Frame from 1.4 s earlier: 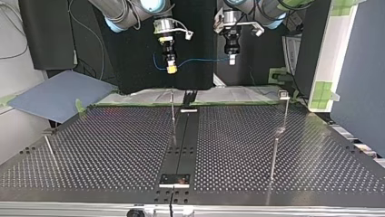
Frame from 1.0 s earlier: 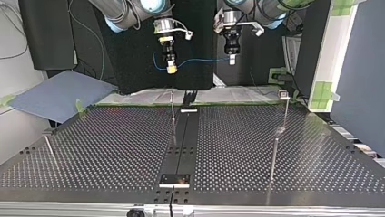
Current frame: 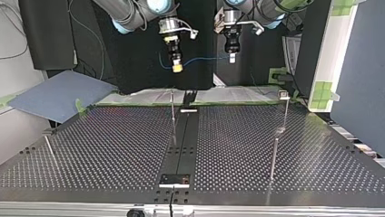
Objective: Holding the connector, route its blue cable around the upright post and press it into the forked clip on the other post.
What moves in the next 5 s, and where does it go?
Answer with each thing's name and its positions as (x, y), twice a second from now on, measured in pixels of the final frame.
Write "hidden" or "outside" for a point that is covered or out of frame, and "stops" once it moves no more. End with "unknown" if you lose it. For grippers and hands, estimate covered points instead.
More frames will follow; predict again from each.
thin blue cable: (215, 59) (219, 55) (217, 53) (217, 59) (217, 69) (216, 80) (220, 94) (231, 112) (242, 131) (250, 143) (258, 149)
robot's left gripper: (232, 61) (232, 61) (236, 52) (242, 53) (246, 61) (250, 75) (265, 90) (286, 114) (305, 146) (314, 156) (336, 166)
robot's right gripper: (178, 68) (187, 55) (179, 56) (175, 66) (176, 82) (170, 96) (170, 109) (176, 121) (184, 135) (185, 138) (188, 141)

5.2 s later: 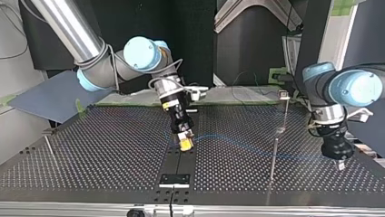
thin blue cable: (262, 152) (251, 156) (246, 155) (243, 150) (239, 144) (235, 138) (232, 133) (230, 123) (228, 116) (226, 113) (224, 110)
robot's left gripper: (342, 167) (320, 166) (305, 160) (298, 158) (286, 154) stops
robot's right gripper: (188, 143) (184, 144) (182, 143) (185, 137) (186, 127) (184, 116) (181, 106) (176, 91) (172, 78) (166, 75) (161, 70)

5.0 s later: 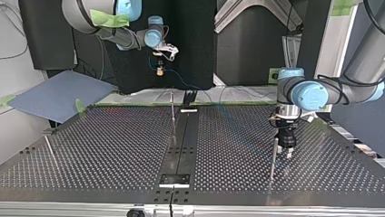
thin blue cable: (224, 110) (223, 105) (223, 101) (224, 101) (224, 102) (224, 103) (224, 106) stops
robot's right gripper: (161, 70) (160, 60) (158, 56) (155, 63) (149, 68) (144, 72) (140, 81) (138, 92) (137, 88) (142, 85) (143, 84)

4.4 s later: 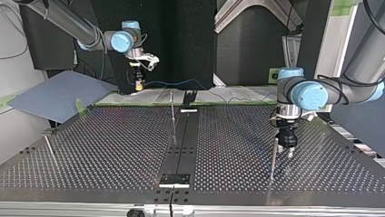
robot's left gripper: (286, 153) (288, 151) (305, 145) (335, 153) (360, 170) (327, 144) (299, 129) (288, 118) (291, 112) (299, 111) (299, 110)

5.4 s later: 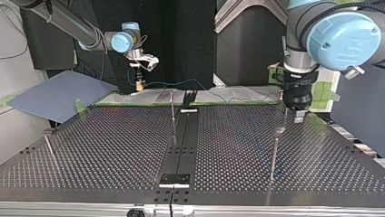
robot's left gripper: (296, 114) (273, 120) (251, 120) (243, 122) (250, 131) (245, 143) (246, 139) (254, 134) (253, 133) (260, 138) (271, 143)

